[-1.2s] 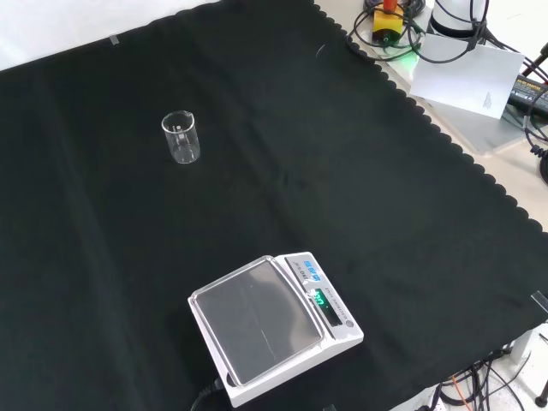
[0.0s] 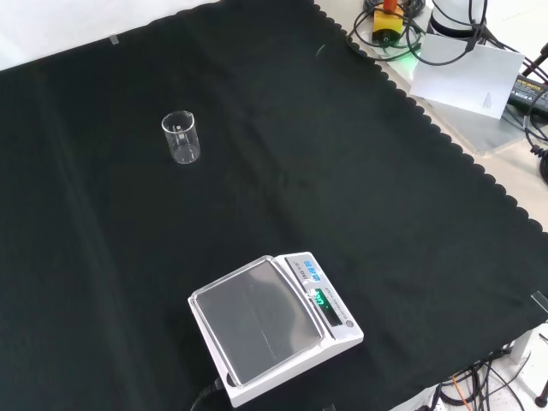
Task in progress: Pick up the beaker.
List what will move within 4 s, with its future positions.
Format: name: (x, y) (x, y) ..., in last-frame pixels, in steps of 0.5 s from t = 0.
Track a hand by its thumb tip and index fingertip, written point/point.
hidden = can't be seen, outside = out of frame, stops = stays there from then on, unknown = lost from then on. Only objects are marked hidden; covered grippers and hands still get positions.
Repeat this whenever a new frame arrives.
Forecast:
robot hand: outside outside (234, 58)/(154, 18) (220, 91)/(143, 60) (208, 123)/(133, 100) (205, 140)/(132, 122) (204, 147)/(135, 131) (202, 148)/(145, 133) (201, 149)/(156, 135)

